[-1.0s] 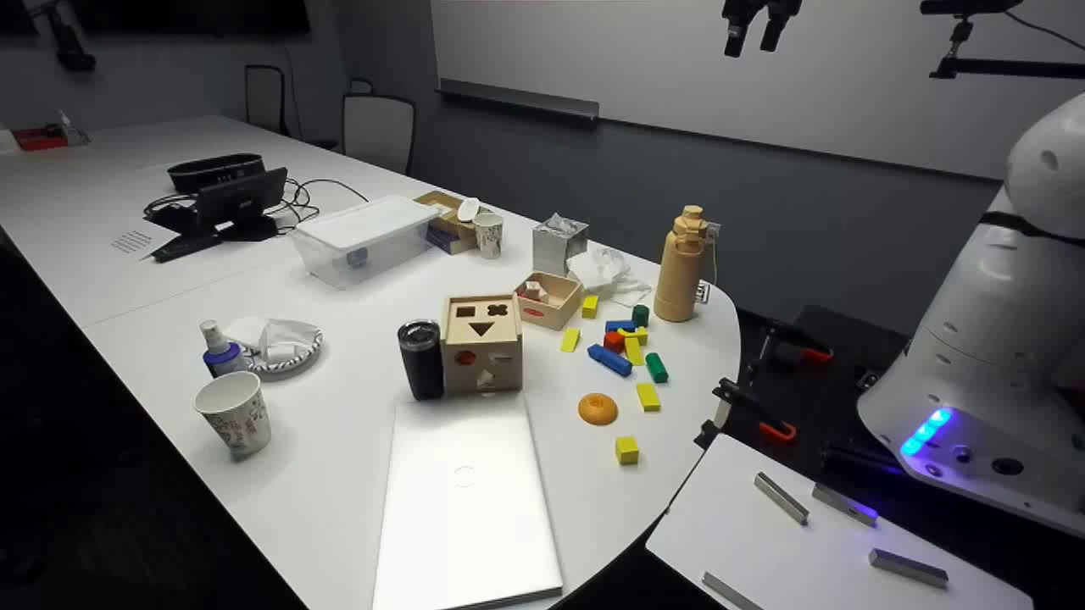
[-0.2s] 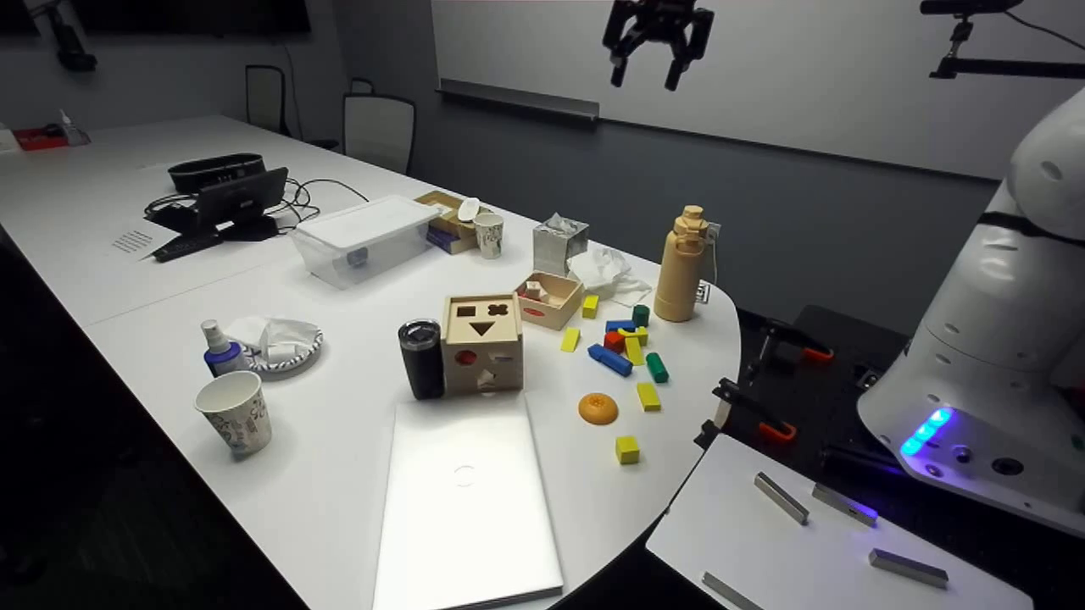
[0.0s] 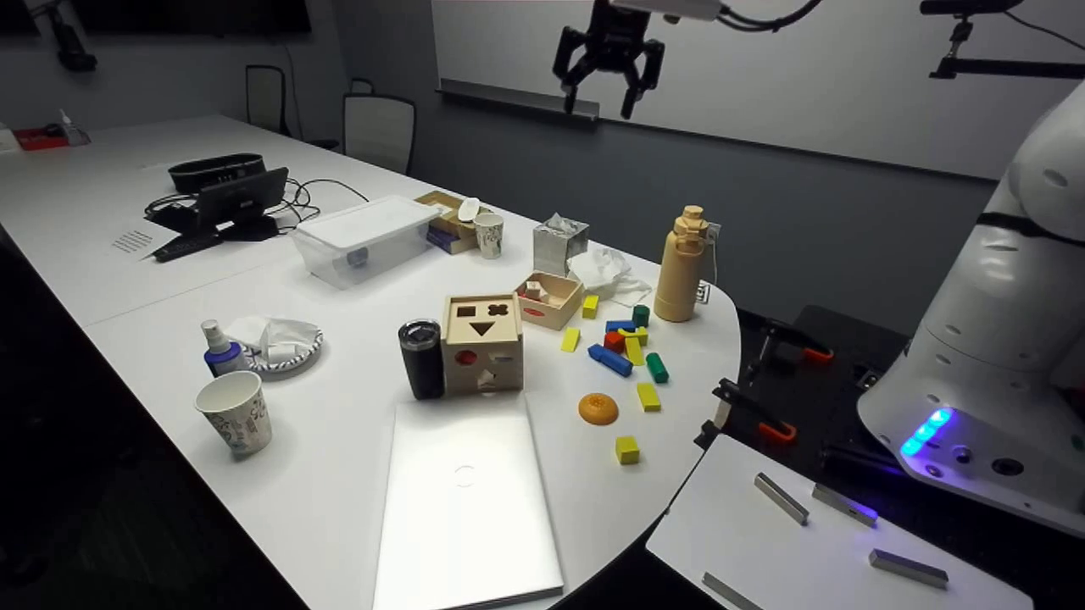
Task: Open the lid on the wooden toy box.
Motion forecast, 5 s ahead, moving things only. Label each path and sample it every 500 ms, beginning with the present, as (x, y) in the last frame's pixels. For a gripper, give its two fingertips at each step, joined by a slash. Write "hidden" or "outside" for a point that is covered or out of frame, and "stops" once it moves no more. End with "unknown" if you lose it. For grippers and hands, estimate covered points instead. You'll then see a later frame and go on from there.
gripper: (618, 118)/(566, 113) (544, 194)/(492, 195) (508, 250)/(458, 251) (508, 287)/(458, 287) (506, 303)/(459, 303) (510, 302)/(464, 302) (506, 302)/(460, 302) (502, 304)/(457, 306) (497, 306)/(452, 309) stops

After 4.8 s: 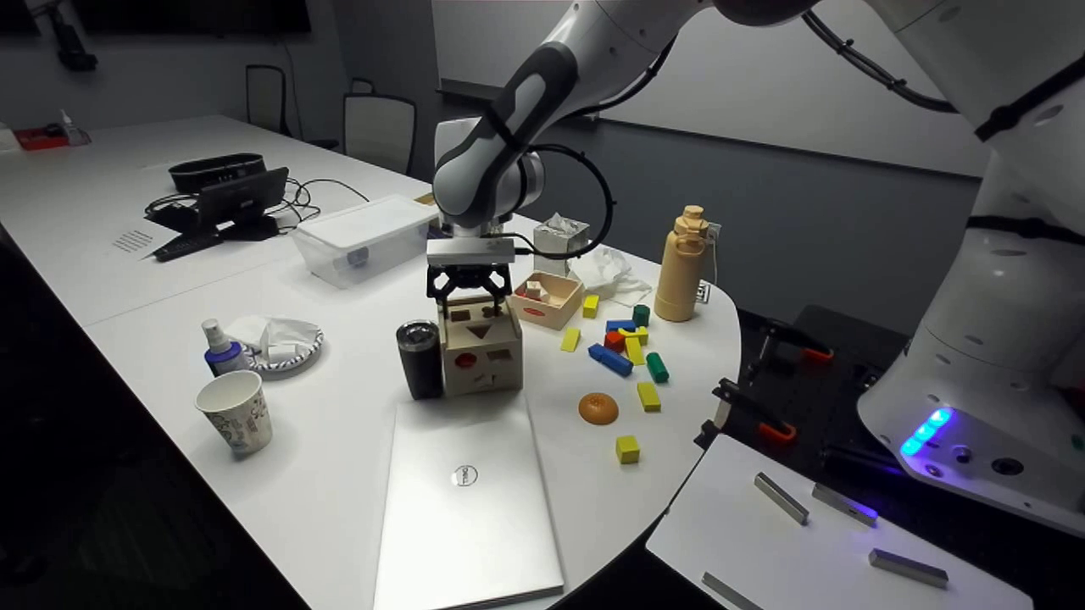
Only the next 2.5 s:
wooden lid with shape cutouts: (478, 322) (474, 327) (471, 338) (467, 351) stops
gripper: (494, 314)/(448, 315) (493, 317)/(447, 317) (487, 332)/(438, 331) (487, 344)/(437, 344) (488, 340)/(439, 340) (495, 314)/(446, 312)

